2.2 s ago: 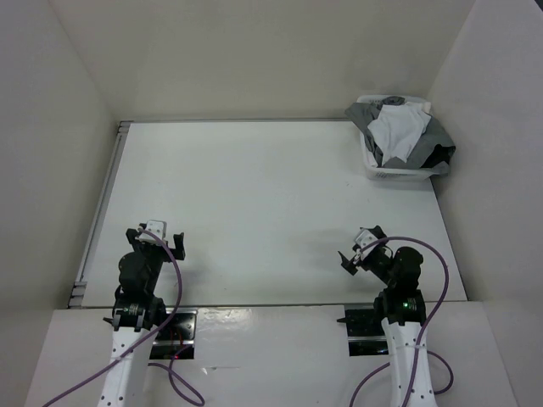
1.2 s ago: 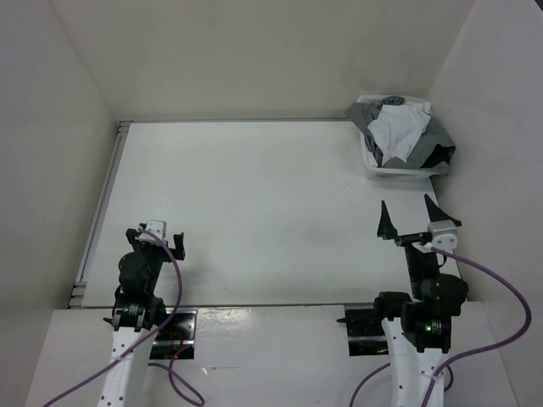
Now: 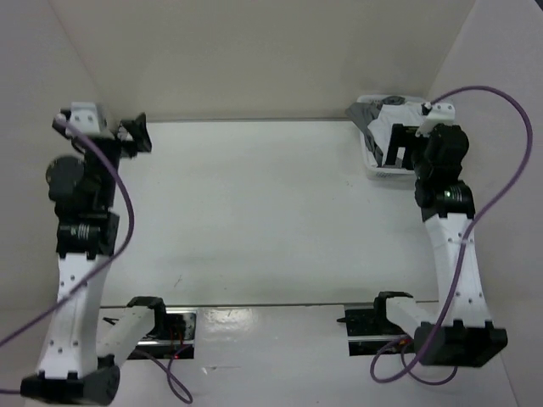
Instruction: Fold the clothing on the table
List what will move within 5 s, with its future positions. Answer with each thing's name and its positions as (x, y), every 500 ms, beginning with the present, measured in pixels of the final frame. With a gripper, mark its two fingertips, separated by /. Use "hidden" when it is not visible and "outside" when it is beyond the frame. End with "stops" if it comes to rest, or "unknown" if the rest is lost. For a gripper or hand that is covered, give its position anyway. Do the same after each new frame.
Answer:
white garment: (399, 130) (399, 130) (399, 130) (399, 130) (399, 130) (394, 124) (348, 131) (246, 232) (245, 238) (243, 243) (243, 243)
robot's left gripper: (103, 111)/(144, 112) (124, 135)/(157, 136) (121, 172)/(152, 171) (112, 182)/(144, 181) (104, 188)/(136, 185) (106, 188)/(138, 186) (112, 187)/(143, 186) (115, 191)/(146, 191) (146, 192)/(170, 195) (176, 195)/(193, 199) (191, 204)/(204, 207)
robot's right gripper: (393, 145)/(428, 146) (385, 172)/(416, 171) (396, 142)/(424, 146) (389, 124)/(402, 126) (378, 126)/(391, 127) (382, 128)/(382, 128) (341, 80)/(341, 80) (316, 174)/(333, 164) (325, 171)/(346, 161) (316, 174)/(336, 163) (314, 179)/(333, 168)

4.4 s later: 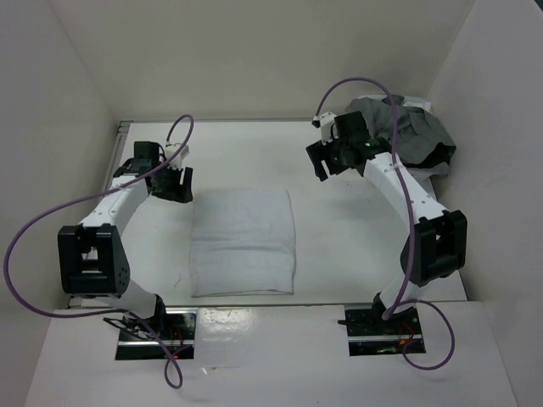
white garment: (243, 243) (243, 243) (243, 243) (243, 243) (243, 243) (244, 243) (247, 241) (266, 224) (271, 218) stops
robot's left gripper: (174, 195)/(192, 199) (190, 205)/(203, 207) (198, 203)/(201, 204) (200, 203)/(200, 203) (199, 201)/(199, 201) (199, 202)/(199, 202) (210, 199)/(210, 199) (219, 180)/(219, 180) (217, 173)/(229, 176) (217, 166)/(226, 169) (218, 174)/(226, 177)
robot's right gripper: (317, 173)/(336, 162) (315, 178)/(334, 167) (311, 182)/(329, 171) (283, 203)/(298, 190) (284, 211)/(294, 202) (283, 208)/(288, 203) (288, 201)/(288, 201) (312, 188)/(312, 188) (310, 178)/(321, 171) (314, 164)/(329, 156) (315, 175)/(329, 167)

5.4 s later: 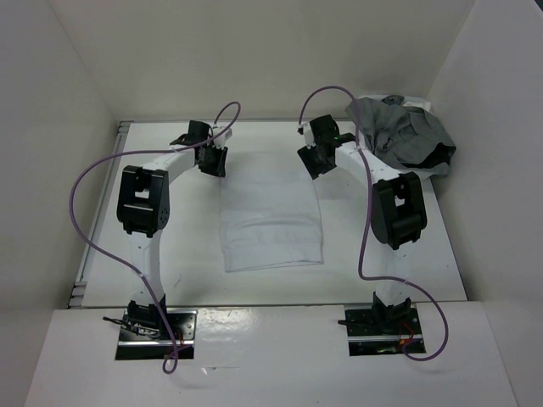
white garment: (271, 218) (271, 218) (271, 218) (271, 218) (271, 218) (271, 218) (271, 217) (272, 203) (278, 191) (280, 187) (281, 199)
robot's left gripper: (220, 174)/(225, 175) (220, 176)/(226, 178) (225, 179)/(225, 179) (225, 179)/(225, 179) (225, 179)/(225, 179) (225, 179)/(225, 179) (226, 180)/(226, 180) (232, 154)/(232, 154) (234, 146)/(234, 146) (231, 149)/(231, 149) (233, 176)/(233, 176)
robot's right gripper: (314, 176)/(328, 167) (311, 173)/(324, 165) (303, 175)/(315, 169) (304, 173)/(313, 169) (309, 175)/(317, 171) (305, 174)/(313, 170) (306, 173)/(306, 173) (312, 161)/(312, 161) (321, 148)/(321, 148) (325, 131)/(325, 131) (329, 174)/(329, 174)

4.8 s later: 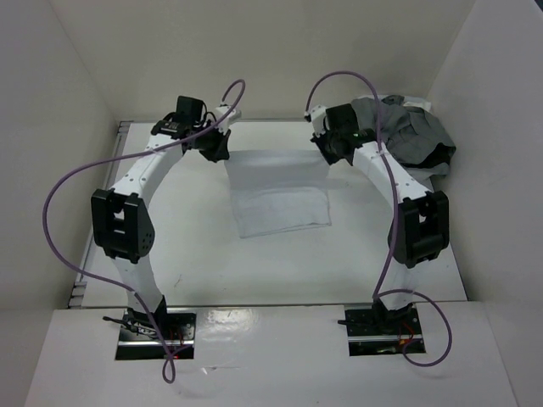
white garment: (279, 192) (282, 208) (279, 211) (276, 214) (275, 215) (275, 215) (275, 214) (275, 213) (274, 202) (275, 198) (276, 196)
robot's left gripper: (229, 157)/(229, 157) (237, 200)/(237, 200) (233, 202)/(234, 203) (224, 203)/(230, 210) (215, 193)/(225, 200) (224, 197)/(235, 202) (226, 197)/(238, 203) (219, 200)/(232, 206) (221, 191)/(234, 196) (209, 182)/(226, 190) (216, 187)/(226, 194)
robot's right gripper: (329, 155)/(329, 155) (330, 178)/(330, 178) (321, 206)/(324, 202) (326, 217)/(333, 203) (306, 207)/(319, 191) (304, 212)/(319, 197) (307, 219)/(324, 205) (310, 217)/(328, 204) (309, 203)/(327, 190) (316, 192)/(335, 180) (330, 185)/(350, 174)

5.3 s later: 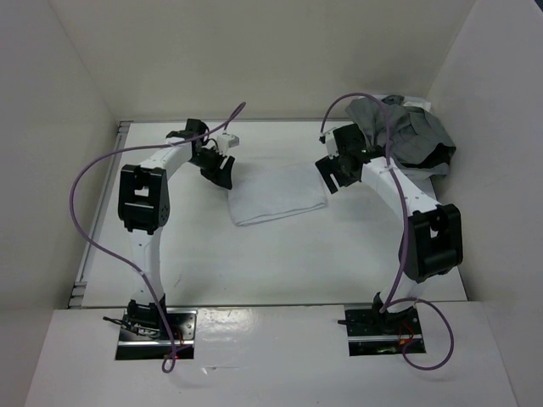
white garment: (276, 196) (276, 196) (277, 195) (277, 196) (276, 196) (276, 196) (276, 196) (274, 194) (271, 192) (266, 196) (261, 201)
robot's left gripper: (222, 181)/(231, 188) (224, 183)/(233, 189) (237, 190)/(237, 190) (233, 193)/(233, 193) stops
robot's right gripper: (333, 188)/(354, 176) (333, 188)/(353, 177) (331, 195)/(352, 184) (326, 204)/(344, 199) (320, 201)/(335, 197) (318, 200)/(330, 197) (319, 198)/(325, 197) (320, 198)/(320, 198) (312, 176)/(312, 176) (279, 187)/(279, 187) (263, 192)/(263, 192)

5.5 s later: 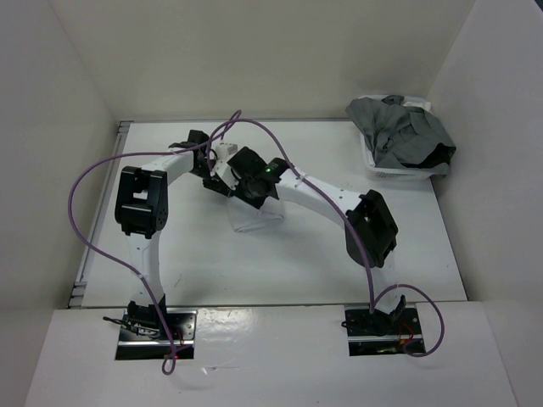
white garment: (255, 205) (250, 210) (250, 210) (250, 209) (250, 209) (253, 211) (259, 217) (264, 223) stops
robot's left gripper: (230, 195)/(230, 195) (230, 196)/(230, 196) (231, 196)/(231, 196) (212, 190)/(226, 193) (210, 171)/(227, 180) (245, 188)/(259, 203) (245, 197)/(259, 213) (263, 210)/(275, 229) (242, 170)/(261, 188) (147, 199)/(173, 200) (115, 206)/(142, 200)
robot's right gripper: (252, 202)/(252, 202) (242, 210)/(242, 210) (226, 213)/(232, 198) (244, 195)/(254, 177) (331, 188)/(348, 176) (348, 193)/(367, 185) (345, 194)/(366, 186) (345, 195)/(366, 187) (355, 188)/(380, 181) (387, 197)/(417, 197) (391, 197)/(421, 200)

